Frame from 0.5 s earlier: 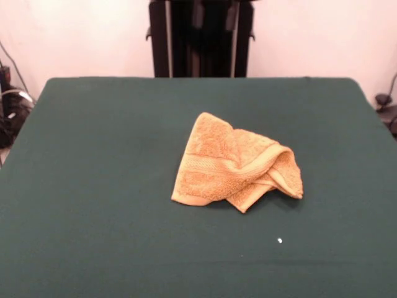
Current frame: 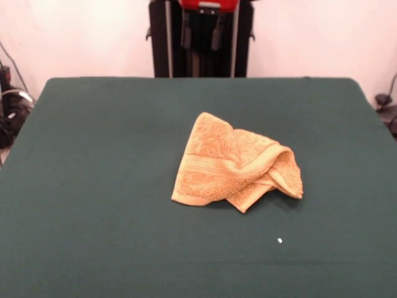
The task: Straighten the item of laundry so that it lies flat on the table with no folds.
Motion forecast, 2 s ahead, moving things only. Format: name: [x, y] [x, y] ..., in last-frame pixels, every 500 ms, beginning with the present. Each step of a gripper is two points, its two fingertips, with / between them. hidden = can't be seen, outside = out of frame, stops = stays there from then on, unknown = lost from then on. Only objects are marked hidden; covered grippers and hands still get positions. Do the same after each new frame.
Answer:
gripper: [217, 47]/[196, 46] [251, 68]/[231, 70] [262, 88]/[243, 90] [261, 109]/[240, 111] [257, 125]/[234, 127]

